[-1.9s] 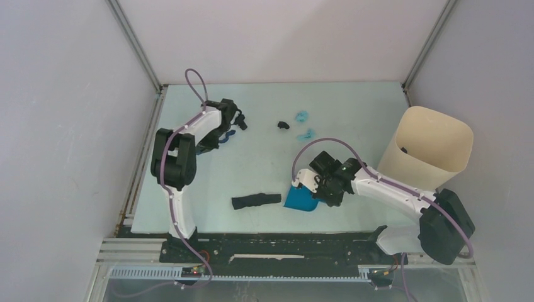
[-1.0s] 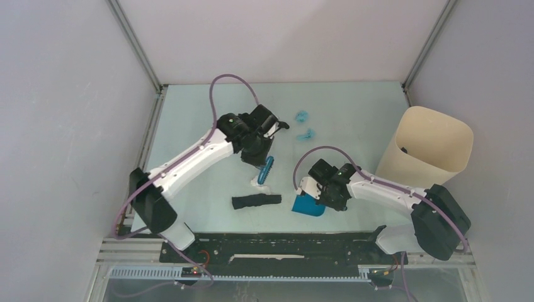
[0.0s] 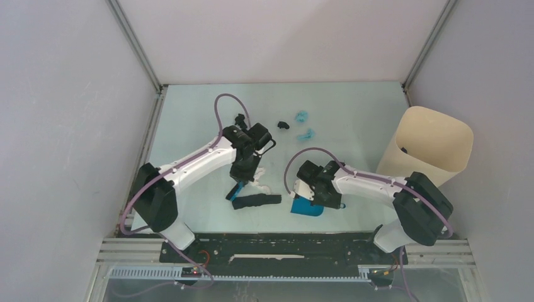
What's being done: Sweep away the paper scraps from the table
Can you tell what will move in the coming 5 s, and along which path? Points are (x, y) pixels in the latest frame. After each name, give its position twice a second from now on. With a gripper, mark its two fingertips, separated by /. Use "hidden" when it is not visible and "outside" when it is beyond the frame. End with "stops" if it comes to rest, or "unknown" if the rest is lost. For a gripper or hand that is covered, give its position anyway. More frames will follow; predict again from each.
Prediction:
blue hand brush: (237, 188) (272, 189) (280, 185) (284, 163) (266, 138) (232, 120) (241, 137) (258, 155) (298, 171) (302, 172) (302, 167)
blue dustpan: (311, 205) (310, 207) (310, 207) (315, 208) (321, 208) (325, 207) (323, 204) (320, 200) (315, 195) (313, 191) (312, 189)
long black paper strip: (256, 200) (288, 204) (293, 207) (299, 208) (305, 207) (309, 204) (306, 202) (303, 199) (301, 194) (301, 189) (302, 185)
white paper scrap: (260, 180) (288, 191) (292, 194) (300, 195) (309, 194) (314, 192) (314, 189) (313, 186) (311, 183) (315, 182) (315, 181)
dark blue paper scrap: hidden (225, 137) hidden hidden hidden (225, 137) (240, 146) (262, 158) (303, 178) (308, 180) (309, 180)
robot's left gripper: (244, 185)/(244, 185) (276, 184)/(276, 184) (284, 183)/(284, 183) (272, 158)/(272, 158) (281, 155)/(281, 155) (238, 116)/(238, 116) (223, 131)/(223, 131) (262, 153)/(262, 153) (298, 171)/(298, 171) (297, 170)/(297, 170) (296, 158)/(296, 158)
robot's right gripper: (336, 204)/(336, 204) (334, 205)/(334, 205) (334, 206)/(334, 206) (341, 208)/(341, 208) (348, 211)/(348, 211) (351, 211)/(351, 211) (349, 211)/(349, 211) (343, 205)/(343, 205) (340, 202)/(340, 202) (338, 196)/(338, 196) (337, 195)/(337, 195)

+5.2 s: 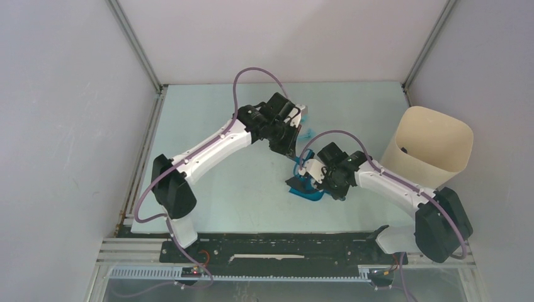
blue hand brush: (301, 162) (301, 154) (271, 158) (245, 164) (240, 165) (242, 167) stops
blue dustpan: (312, 189) (312, 190) (311, 188) (313, 184) (322, 174) (337, 160) (367, 140) (411, 123) (437, 125) (457, 130) (474, 125)
long black paper strip: (302, 184) (302, 185) (301, 185) (301, 182) (310, 174) (325, 160) (356, 140) (403, 117) (428, 117) (436, 125) hidden
white paper scrap: (315, 181) (315, 182) (314, 181) (316, 179) (326, 170) (343, 159) (375, 144) (419, 128) (439, 126) hidden hidden
dark blue paper scrap: (308, 179) (308, 180) (307, 180) (310, 177) (320, 168) (336, 156) (368, 139) (413, 121) (437, 123) (446, 129) hidden
robot's left gripper: (295, 157)/(295, 157) (295, 152)/(295, 152) (263, 152)/(263, 152) (240, 171)/(240, 171) (235, 164)/(235, 164) (238, 168)/(238, 168) (240, 169)/(240, 169) stops
robot's right gripper: (336, 195)/(336, 195) (336, 196)/(336, 196) (336, 196)/(336, 196) (340, 192)/(340, 192) (349, 190)/(349, 190) (366, 174)/(366, 174) (391, 167)/(391, 167) (431, 148)/(431, 148) (461, 153)/(461, 153) (483, 162)/(483, 162) (499, 154)/(499, 154)

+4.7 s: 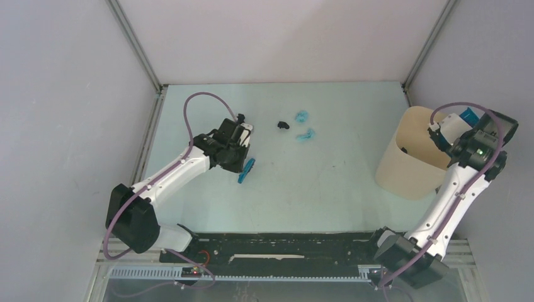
blue hand brush: (244, 169) (245, 169) (245, 169) (245, 169) (246, 168) (251, 158) (275, 125) (301, 105) (297, 118) (273, 141) hidden
blue dustpan: (470, 128) (477, 122) (478, 121) (470, 121) (455, 118) (390, 116) (346, 152) (331, 179) (328, 178) stops
light blue paper scrap: (301, 116) (301, 116) (301, 116) (301, 116) (301, 116) (301, 116) (301, 116) (301, 116) (296, 123) (286, 133) (284, 135)
robot's left gripper: (242, 170)/(242, 170) (242, 170)/(242, 170) (242, 171)/(242, 171) (243, 171)/(243, 171) (243, 171)/(243, 171) (245, 165)/(245, 165) (263, 125)/(263, 125) (301, 104)/(301, 104) (291, 120)/(291, 120) (266, 147)/(266, 147) (237, 105)/(237, 105)
robot's right gripper: (491, 163)/(491, 163) (502, 152)/(502, 152) (504, 150)/(504, 150) (499, 145)/(499, 145) (497, 136)/(497, 136) (429, 116)/(429, 116) (358, 182)/(358, 182) (356, 190)/(356, 190) (351, 194)/(351, 194) stops

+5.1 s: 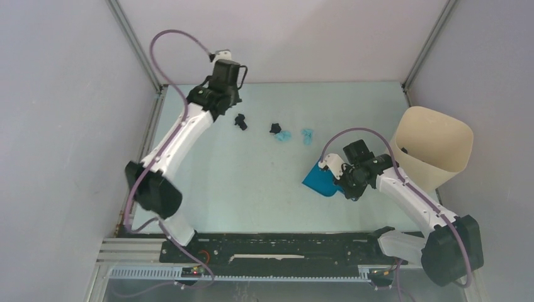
blue hand brush: hidden hidden (251, 133) (272, 133) (306, 117) (300, 129) (269, 142) (266, 112) (273, 128) (267, 139) (248, 132)
blue dustpan: (326, 180) (325, 181) (327, 186) (331, 191) (331, 192) (331, 193) (330, 194) (330, 194) (330, 194) (329, 195) (321, 194)
crumpled black paper scrap: (241, 122) (241, 122) (258, 136) (277, 153) (277, 154) (276, 154) (268, 154) (268, 154) (268, 154) (264, 155) (257, 159)
small black paper scrap: (275, 128) (275, 128) (275, 128) (275, 128) (275, 128) (275, 128) (275, 128) (275, 128) (275, 129) (267, 139) (261, 146)
light blue paper scrap: (284, 135) (284, 135) (284, 135) (284, 135) (284, 135) (284, 135) (284, 135) (283, 135) (282, 136) (273, 149) (266, 156)
twisted light blue paper scrap: (307, 136) (307, 136) (307, 136) (307, 136) (306, 137) (300, 141) (281, 154) (284, 154) (284, 154) (282, 158) (279, 161)
robot's left gripper: (230, 96)/(230, 96) (231, 110)/(231, 110) (257, 133)/(257, 133) (273, 127)/(273, 127) (303, 110)/(303, 110) (291, 133)/(291, 133) (259, 145)/(259, 145) (264, 114)/(264, 114) (268, 125)/(268, 125) (256, 149)/(256, 149) (240, 123)/(240, 123)
robot's right gripper: (348, 194)/(348, 194) (346, 195)/(346, 195) (350, 198)/(350, 198) (354, 203)/(354, 203) (355, 205)/(355, 205) (354, 204)/(354, 204) (353, 204)/(353, 204) (353, 204)/(353, 204) (353, 204)/(353, 204) (353, 204)/(353, 204) (348, 202)/(348, 202)

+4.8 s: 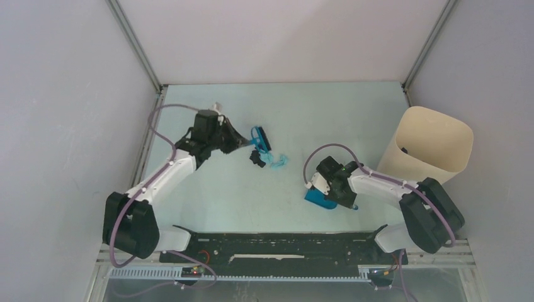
blue hand brush: (257, 140) (229, 115) (226, 139) (227, 145) (228, 147) (231, 147) (232, 148) (232, 148) (243, 147) (261, 147) (274, 151)
blue dustpan: (325, 197) (313, 189) (313, 186) (313, 186) (313, 186) (313, 185) (314, 185) (321, 179) (315, 173) (305, 170) (301, 169)
crumpled black paper scrap: (257, 159) (257, 159) (257, 159) (257, 159) (257, 159) (257, 159) (257, 159) (257, 159) (257, 159) (271, 162) (283, 164)
small black paper scrap: (261, 146) (261, 147) (261, 147) (261, 147) (261, 147) (261, 147) (261, 147) (261, 147) (261, 147) (275, 147) (286, 149)
light blue paper scrap: (266, 156) (266, 156) (266, 156) (266, 156) (266, 156) (266, 156) (266, 156) (266, 156) (266, 156) (280, 160) (291, 166)
twisted light blue paper scrap: (279, 161) (279, 161) (279, 161) (279, 161) (279, 161) (279, 161) (279, 161) (279, 161) (279, 161) (287, 165) (298, 171)
robot's left gripper: (248, 142)/(248, 142) (225, 115)/(225, 115) (225, 133)/(225, 133) (226, 140)/(226, 140) (227, 141)/(227, 141) (229, 142)/(229, 142) (231, 143)/(231, 143) (231, 141)/(231, 141) (243, 141)/(243, 141) (258, 139)/(258, 139) (268, 144)/(268, 144)
robot's right gripper: (349, 204)/(349, 204) (335, 195)/(336, 191) (334, 190)/(343, 172) (339, 194)/(342, 185) (340, 197)/(341, 189) (338, 194)/(339, 189) (338, 193)/(338, 190) (349, 186)/(349, 183) (344, 183)/(345, 181) (332, 176)/(332, 173) (328, 176)/(328, 173)

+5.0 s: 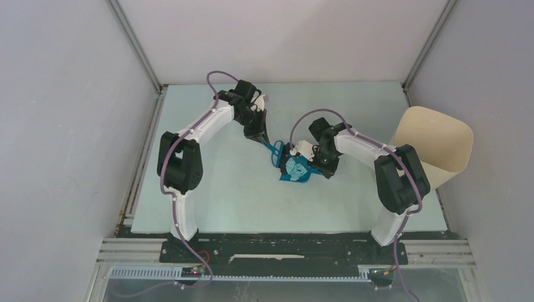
blue hand brush: (275, 152) (275, 154) (264, 149) (268, 149) (285, 153) (278, 141) (275, 131) (291, 146) (298, 153) (297, 146) (285, 137)
blue dustpan: (300, 169) (300, 168) (300, 169) (300, 169) (304, 169) (316, 170) (320, 171) (320, 171) (319, 170) (318, 166) (318, 162)
crumpled black paper scrap: (284, 164) (284, 165) (280, 165) (281, 164) (294, 166) (299, 168) (303, 168) (303, 169) (306, 166) (305, 162) (305, 158)
small black paper scrap: (287, 149) (289, 146) (290, 146) (290, 145) (295, 152) (298, 153) (298, 154) (303, 156) (310, 156) (310, 153) (311, 148)
light blue paper scrap: (291, 166) (292, 165) (291, 165) (291, 164) (303, 166) (311, 166) (315, 167) (315, 167) (315, 168) (315, 163) (315, 158)
twisted light blue paper scrap: (299, 171) (300, 169) (300, 170) (300, 169) (308, 172) (317, 172) (323, 172) (323, 172) (322, 173) (322, 169) (322, 165)
robot's left gripper: (269, 144)/(269, 144) (268, 146)/(268, 146) (257, 142)/(257, 142) (261, 142)/(261, 142) (277, 144)/(277, 144) (271, 135)/(271, 135) (271, 122)/(271, 122) (285, 137)/(285, 137) (294, 145)/(294, 145) (292, 140)/(292, 140) (284, 128)/(284, 128)
robot's right gripper: (328, 176)/(328, 174) (328, 176)/(329, 173) (327, 180)/(329, 176) (323, 179)/(324, 177) (329, 179)/(329, 178) (341, 181)/(341, 180) (345, 182)/(346, 180) (345, 182)/(346, 180) (342, 183)/(343, 181) (341, 182)/(342, 180) (339, 177)/(340, 176)

